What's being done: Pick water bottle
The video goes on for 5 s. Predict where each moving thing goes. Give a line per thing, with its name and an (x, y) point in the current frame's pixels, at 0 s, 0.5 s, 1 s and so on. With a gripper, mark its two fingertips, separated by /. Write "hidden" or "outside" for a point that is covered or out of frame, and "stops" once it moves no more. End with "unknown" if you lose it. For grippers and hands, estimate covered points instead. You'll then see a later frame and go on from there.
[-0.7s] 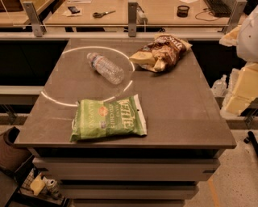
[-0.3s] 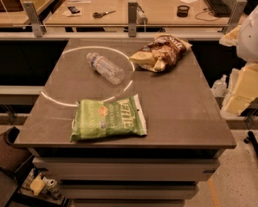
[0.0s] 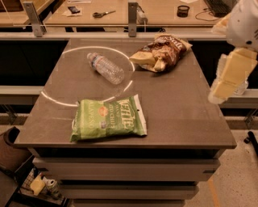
robot gripper with yellow fingers: (214, 100)/(212, 31) (188, 81)/(201, 20) (162, 71)/(183, 18) (134, 66)/(162, 20) (107, 61)/(141, 22) (104, 62)/(138, 24) (90, 64)/(133, 34) (82, 65)/(124, 34) (79, 67)/(117, 38) (78, 67)/(113, 41) (74, 68)/(115, 38)

